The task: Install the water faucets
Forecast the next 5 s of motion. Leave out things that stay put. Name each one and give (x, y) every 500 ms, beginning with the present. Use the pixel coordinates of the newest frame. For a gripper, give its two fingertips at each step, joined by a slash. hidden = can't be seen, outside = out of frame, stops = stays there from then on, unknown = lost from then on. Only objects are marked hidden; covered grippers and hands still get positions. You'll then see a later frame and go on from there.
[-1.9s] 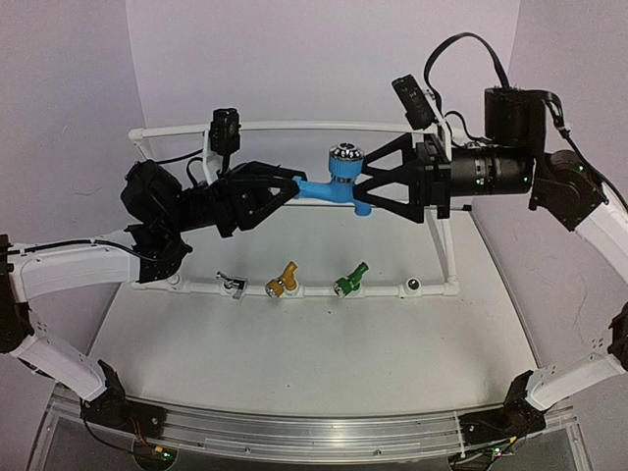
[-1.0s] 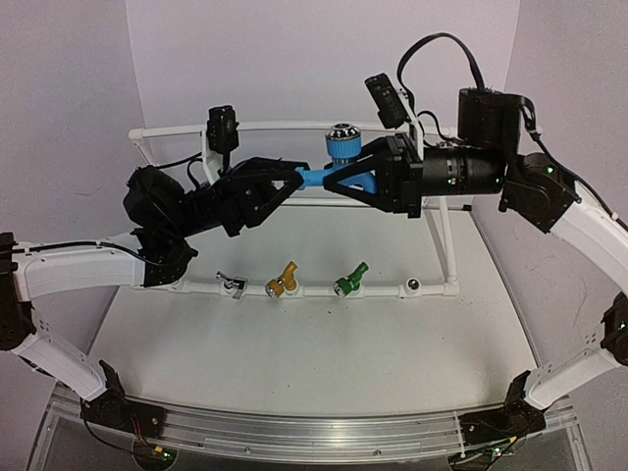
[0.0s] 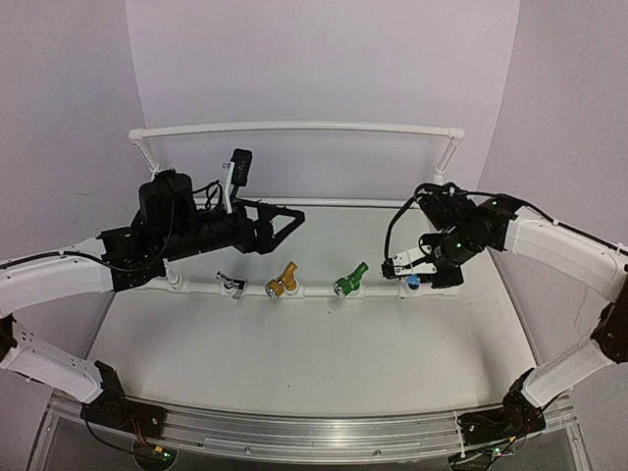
left gripper: (304, 217)/(286, 209) (303, 217)/(286, 209) (301, 217)/(283, 209) (299, 217)/(281, 209) (298, 217)/(281, 209) (298, 217)/(281, 209) (297, 215)/(279, 208) (294, 211)/(275, 204) (292, 208)/(272, 201) (290, 206)/(271, 199) (289, 203)/(270, 197)

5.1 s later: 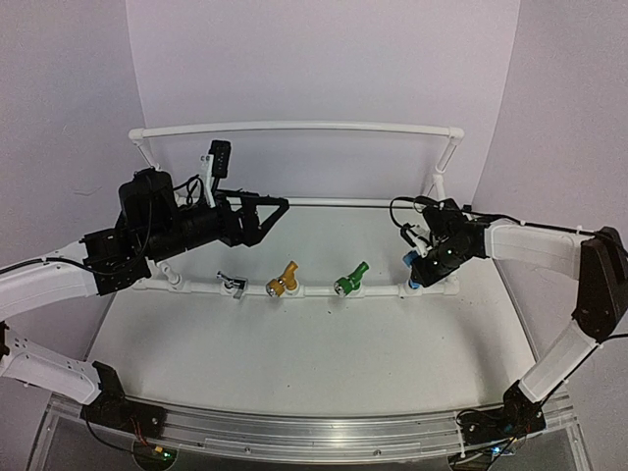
blue faucet with chrome cap: (416, 266) (417, 266) (419, 267) (420, 267) (417, 266) (414, 265) (411, 271) (408, 278) (409, 274) (411, 268) (415, 266)

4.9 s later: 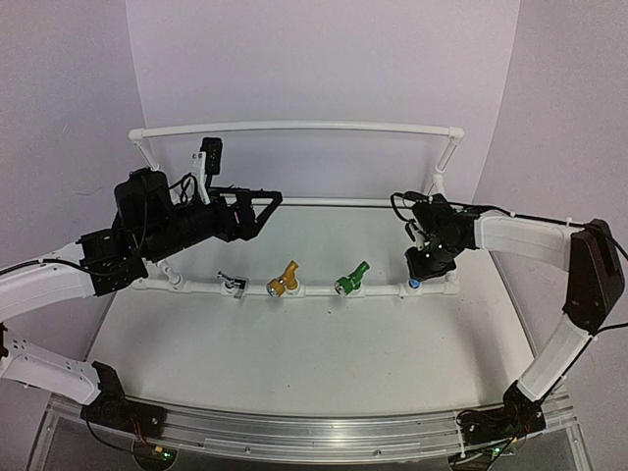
blue faucet with chrome cap: (415, 266) (415, 266) (414, 272) (413, 278) (412, 284) (412, 282) (412, 280) (412, 275) (412, 270) stops
right gripper: (411, 276)/(421, 273) (412, 278)/(422, 274) (413, 281)/(419, 275) (413, 285)/(417, 276) (414, 288)/(414, 278) (414, 287)/(415, 277) (415, 285)/(416, 275) (413, 283)/(417, 274) (410, 280)/(418, 274) stops

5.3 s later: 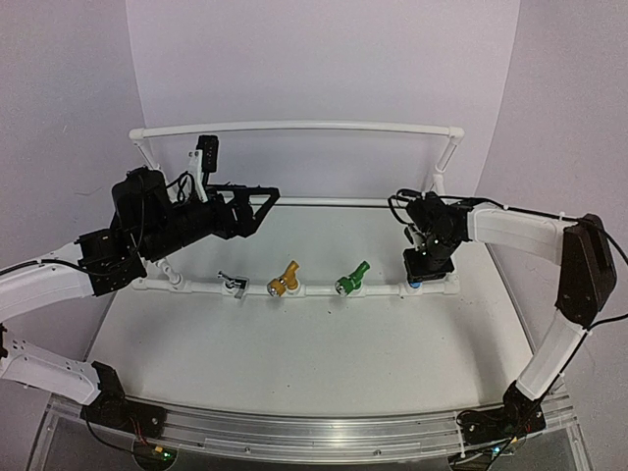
blue faucet with chrome cap: (415, 266) (419, 272) (414, 264) (411, 272) (410, 276) (409, 278) (410, 281) (409, 282) (412, 285) (412, 283) (412, 280)
right gripper: (409, 278)/(421, 275) (413, 284)/(424, 280) (416, 276)/(423, 270) (415, 279)/(417, 271) (413, 281)/(414, 272) stops

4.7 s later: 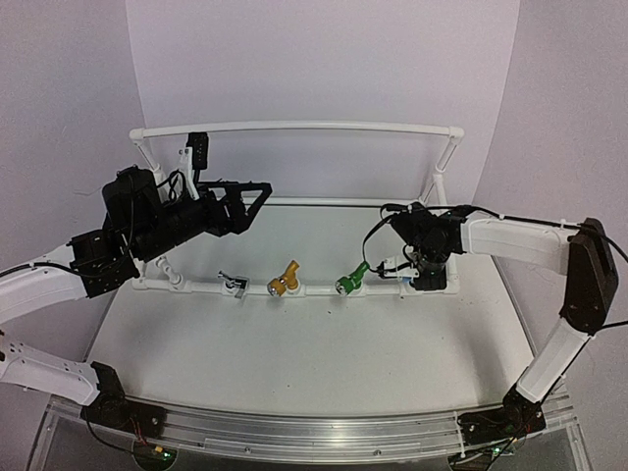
blue faucet with chrome cap: (411, 280) (412, 280) (411, 281) (409, 278) (409, 277) (408, 274) (408, 269) (410, 267) (414, 267) (416, 274) (408, 280)
right gripper: (414, 286)/(414, 276) (415, 286)/(415, 276) (415, 286)/(415, 276) (415, 282)/(414, 273) (415, 281)/(415, 271) (414, 280)/(416, 270) (413, 277)/(417, 270) (412, 277)/(419, 271) (413, 279)/(421, 273) (411, 285)/(421, 281) (404, 294)/(414, 289)

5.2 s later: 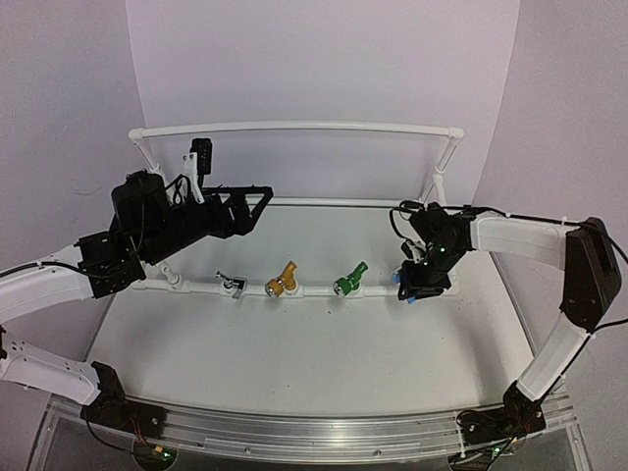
blue faucet with chrome cap: (405, 283) (406, 288) (390, 287) (374, 288) (374, 309) (374, 314) (372, 320) (375, 326) (369, 305) (356, 270) (355, 282)
left gripper: (273, 190)/(254, 187) (273, 191)/(254, 188) (292, 248)/(274, 218) (313, 303)/(294, 249) (344, 282)/(308, 277) (355, 280)/(341, 287) (351, 287)/(344, 296) (352, 301)/(347, 309) (342, 295)/(340, 295) (328, 283)/(329, 268) (329, 299)/(330, 283)
right gripper: (400, 297)/(411, 292) (410, 298)/(418, 290) (403, 302)/(404, 292) (394, 306)/(390, 296) (392, 324)/(389, 313) (391, 336)/(387, 326) (391, 338)/(387, 330) (394, 340)/(390, 331) (410, 313)/(402, 283) (421, 268)/(406, 207) (394, 265)/(379, 210)

